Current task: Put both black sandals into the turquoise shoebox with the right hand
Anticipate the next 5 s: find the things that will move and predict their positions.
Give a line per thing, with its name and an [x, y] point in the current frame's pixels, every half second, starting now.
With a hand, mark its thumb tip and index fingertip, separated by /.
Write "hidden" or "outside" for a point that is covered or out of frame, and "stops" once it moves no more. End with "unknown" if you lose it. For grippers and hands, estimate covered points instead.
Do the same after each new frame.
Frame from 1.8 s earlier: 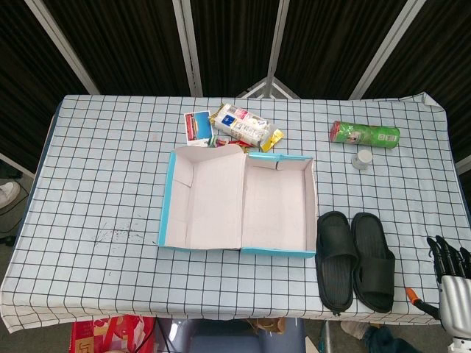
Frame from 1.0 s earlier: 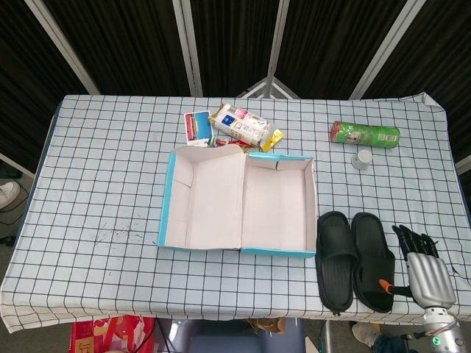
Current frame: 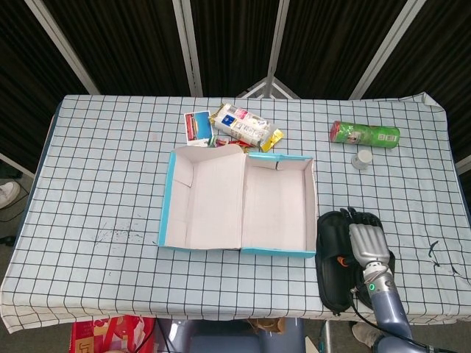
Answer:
black sandal: [336, 260] [336, 260] [335, 263] [334, 264] [332, 271] [331, 270] [330, 269] [330, 272] [328, 270] [331, 267] [337, 263]
right robot hand: [338, 257]/[341, 210] [336, 256]/[336, 210] [338, 257]/[336, 213] [337, 256]/[336, 218] [339, 259]/[336, 226] [338, 258]/[335, 226] [336, 256]/[334, 226] [336, 256]/[335, 228] [335, 255]/[334, 227] [337, 253]/[336, 224] [343, 250]/[343, 218]

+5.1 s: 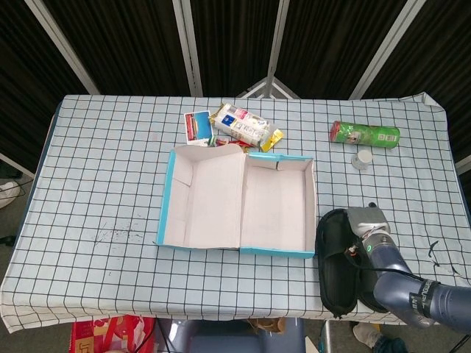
black sandal: [338, 261] [344, 243] [319, 214] [282, 195] [272, 189] [269, 188] [267, 189] [270, 193] [268, 200] [259, 205] [255, 208]
right robot hand: [345, 249]/[345, 216] [351, 236]/[353, 198] [328, 210]/[336, 169] [295, 195]/[305, 157] [286, 190]/[293, 154] [283, 190]/[289, 154] [281, 192]/[287, 156] [283, 196]/[289, 161] [280, 204]/[286, 169] [271, 207]/[274, 173] [267, 210]/[270, 176]

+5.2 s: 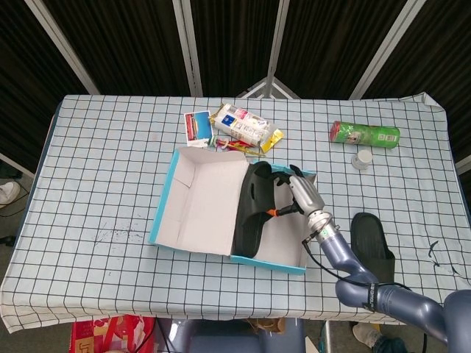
black sandal: [254, 209] [252, 210] [248, 215] [247, 217] [246, 223] [246, 226] [244, 227] [238, 226] stops
turquoise shoebox: [234, 209] [232, 210] [228, 215] [227, 217] [227, 223] [227, 224] [224, 226] [219, 227] stops
right robot hand: [267, 211]/[269, 177] [264, 213]/[267, 178] [261, 219]/[262, 183] [260, 222]/[259, 186] [258, 229]/[257, 193] [256, 231]/[255, 195] [254, 231]/[254, 194] [250, 227]/[248, 190] [248, 224]/[245, 185] stops

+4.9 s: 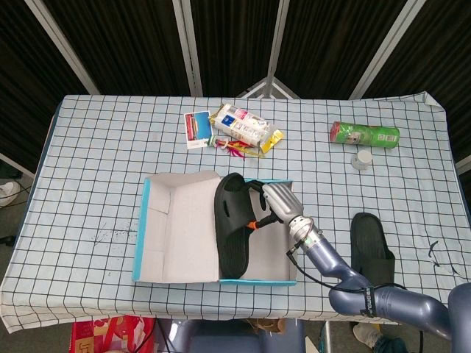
black sandal: [234, 224] [234, 225] [233, 228] [233, 232] [235, 234] [235, 237] [234, 238] [235, 235] [236, 234] [238, 232] [244, 223]
right robot hand: [247, 225]/[244, 186] [248, 225]/[244, 186] [247, 229]/[244, 190] [247, 233]/[244, 195] [249, 236]/[245, 199] [248, 237]/[244, 201] [245, 237]/[242, 202] [247, 235]/[244, 200] [248, 234]/[246, 199] [250, 230]/[248, 193] [257, 224]/[255, 188]

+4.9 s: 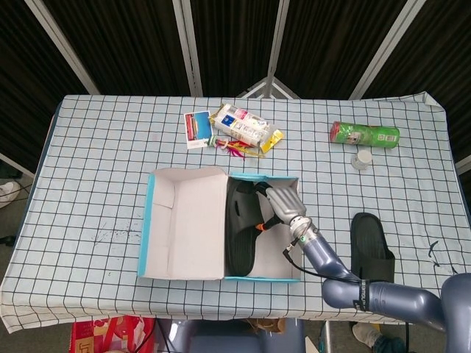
black sandal: [243, 226] [247, 216] stops
turquoise shoebox: [222, 225] [227, 217] stops
right robot hand: [255, 227]/[253, 188] [263, 214]/[259, 188] [266, 209]/[263, 181] [289, 203]/[286, 173] [365, 219]/[366, 186] [405, 282]/[403, 246] [399, 289]/[399, 247] [387, 293]/[386, 250] [377, 293]/[379, 251] [372, 293]/[375, 253] [371, 290]/[377, 252]

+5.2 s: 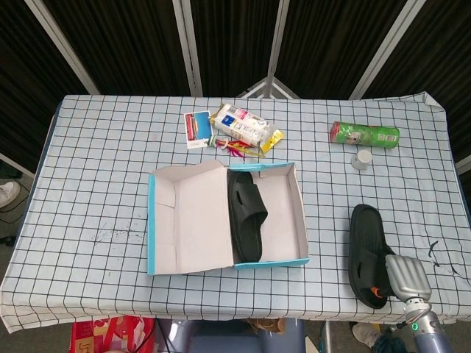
black sandal: [369, 257] [351, 225] [307, 201] [272, 206] [269, 220] [264, 218] [266, 216] [268, 216] stops
right robot hand: [372, 288]/[379, 251] [354, 258]/[363, 219] [312, 235]/[320, 194] [278, 237]/[285, 198] [273, 245]/[283, 208] [267, 240]/[277, 206] [269, 237]/[278, 204] [270, 236]/[279, 204] [273, 237]/[281, 205] [275, 241]/[282, 209] [274, 242]/[282, 210]

